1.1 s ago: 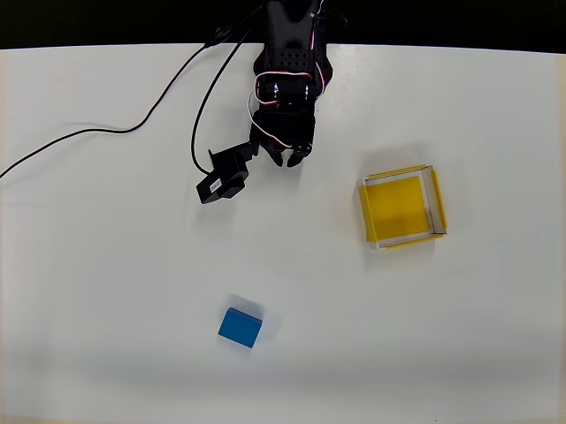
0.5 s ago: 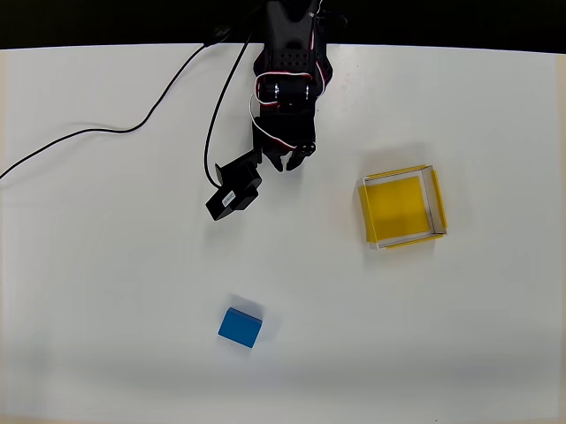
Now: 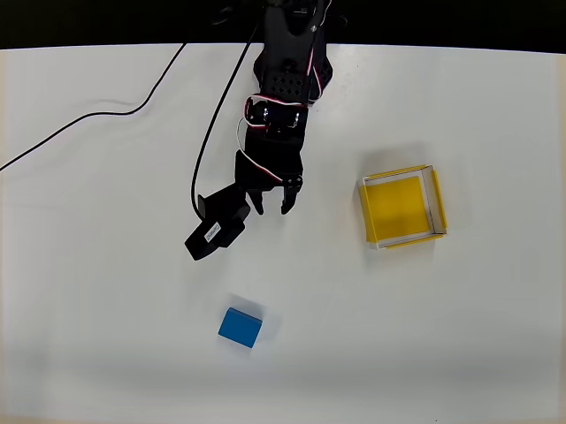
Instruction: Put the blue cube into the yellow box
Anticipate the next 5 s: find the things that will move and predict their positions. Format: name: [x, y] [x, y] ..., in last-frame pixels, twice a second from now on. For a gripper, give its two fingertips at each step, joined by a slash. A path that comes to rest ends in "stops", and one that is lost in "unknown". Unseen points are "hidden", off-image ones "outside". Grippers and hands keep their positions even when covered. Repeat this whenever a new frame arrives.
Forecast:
blue cube: [241, 328] [241, 328] [241, 328] [241, 328] [241, 328] [241, 328] [240, 332] [255, 335] [297, 327] [341, 292] [388, 241]
gripper: [263, 216]/[278, 215] [220, 274]/[255, 278] [201, 316]/[248, 335] [204, 323]/[252, 345] [208, 331]/[255, 352] [222, 331]/[269, 349] [222, 330]/[257, 344] [221, 334]/[255, 346] [255, 330]/[294, 336] [349, 298]/[391, 287] [399, 240]/[435, 219]

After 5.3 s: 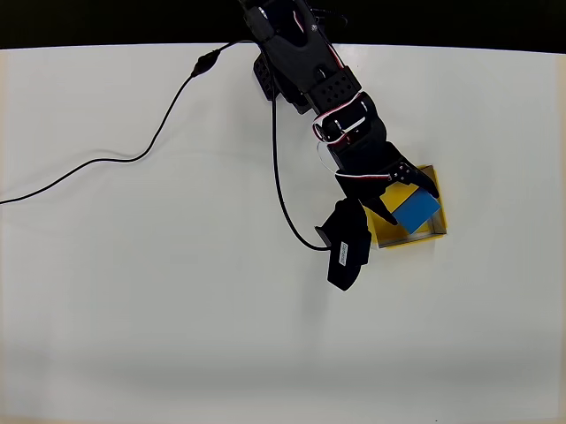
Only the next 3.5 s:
blue cube: [416, 210] [403, 208] [402, 208] [403, 205] [404, 201] stops
gripper: [400, 225]/[435, 205] [386, 220]/[421, 203] [391, 224]/[426, 204] [393, 243]/[428, 222] [318, 256]/[340, 252] [279, 228]/[295, 228] [284, 175]/[284, 175] [280, 165]/[280, 165]

